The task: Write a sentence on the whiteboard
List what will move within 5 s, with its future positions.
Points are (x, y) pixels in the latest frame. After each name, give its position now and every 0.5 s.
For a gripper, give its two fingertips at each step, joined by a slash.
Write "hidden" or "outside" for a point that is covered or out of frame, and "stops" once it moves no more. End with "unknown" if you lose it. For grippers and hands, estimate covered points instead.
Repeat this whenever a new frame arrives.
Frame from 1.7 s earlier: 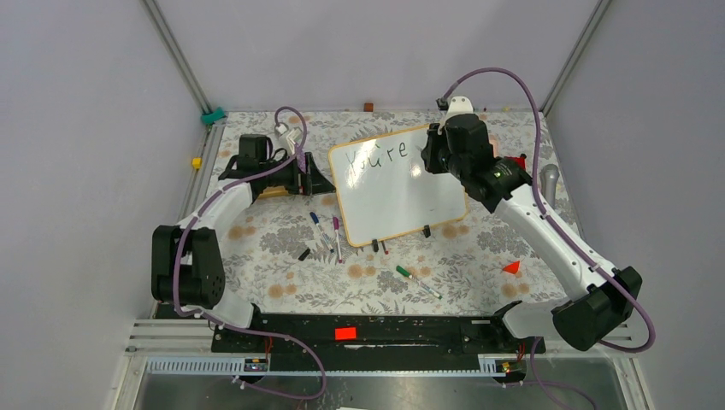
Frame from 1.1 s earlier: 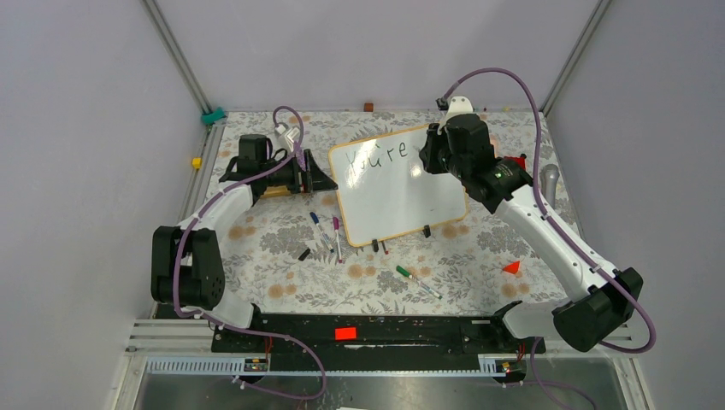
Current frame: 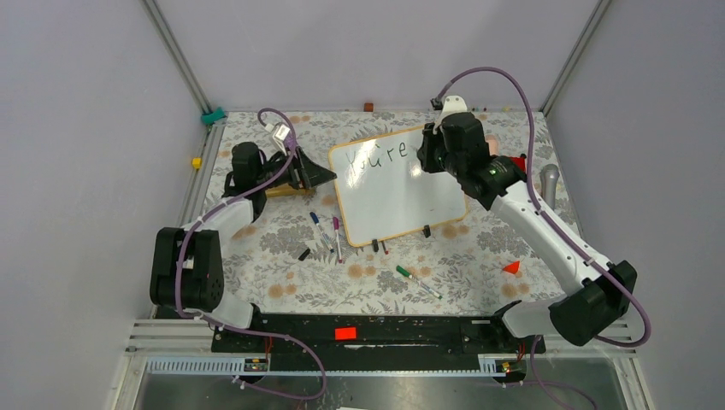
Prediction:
robot's left gripper: (324, 172)/(335, 173) (324, 165)/(334, 166) (337, 168)/(343, 172) (340, 167)/(342, 169) stops
robot's right gripper: (420, 153)/(423, 152) (417, 151)/(420, 150) (411, 157)/(414, 156) (404, 163)/(408, 163) (392, 175)/(395, 173) (385, 189)/(388, 188) (374, 187)/(377, 186) stops

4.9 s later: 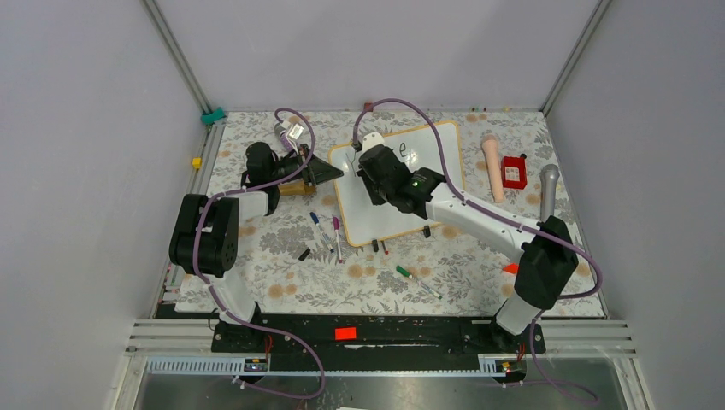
robot's right gripper: (373, 189)/(376, 188) (371, 185)/(374, 183) (369, 187)/(372, 186) (373, 188)/(376, 187) (373, 187)/(376, 185) (373, 184)/(376, 182) (377, 190)/(380, 188) (378, 183)/(381, 181) (382, 176)/(385, 175) (380, 182)/(384, 181) (381, 183)/(384, 182)

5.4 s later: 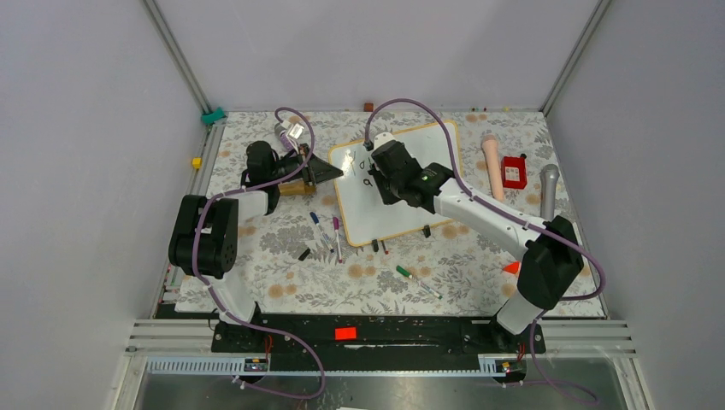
robot's right gripper: (385, 192)/(388, 190) (381, 184)/(384, 182) (384, 183)/(387, 181) (390, 188)/(393, 187) (389, 185)/(392, 184) (389, 178)/(392, 177) (396, 187)/(399, 186) (404, 181)/(407, 180) (408, 176)/(412, 175) (403, 178)/(407, 177) (402, 176)/(405, 176)

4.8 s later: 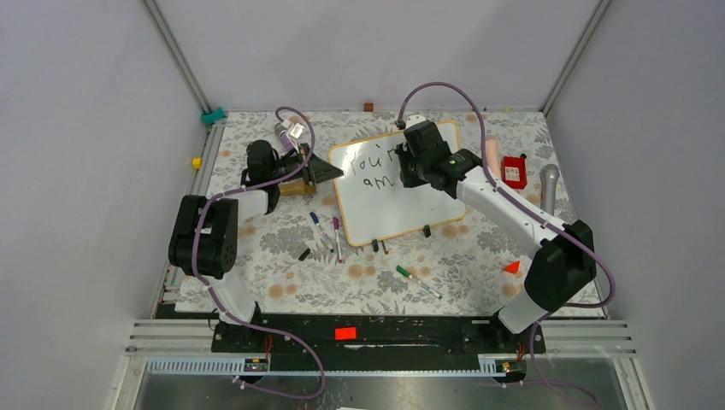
robot's right gripper: (403, 177)/(406, 176) (397, 176)/(400, 176) (400, 185)/(403, 184) (402, 175)/(405, 174) (404, 181)/(408, 180) (408, 182)/(411, 181) (417, 180)/(420, 179) stops

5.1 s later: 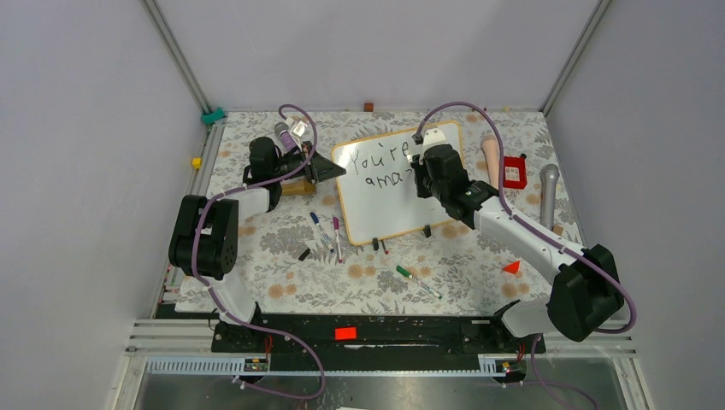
robot's right gripper: (416, 179)/(420, 178) (413, 186)/(417, 185) (418, 184)/(421, 183) (424, 177)/(427, 176) (430, 172)/(433, 171) (428, 172)/(431, 171) (423, 167)/(427, 166) (421, 164)/(424, 163) (425, 166)/(428, 165) stops

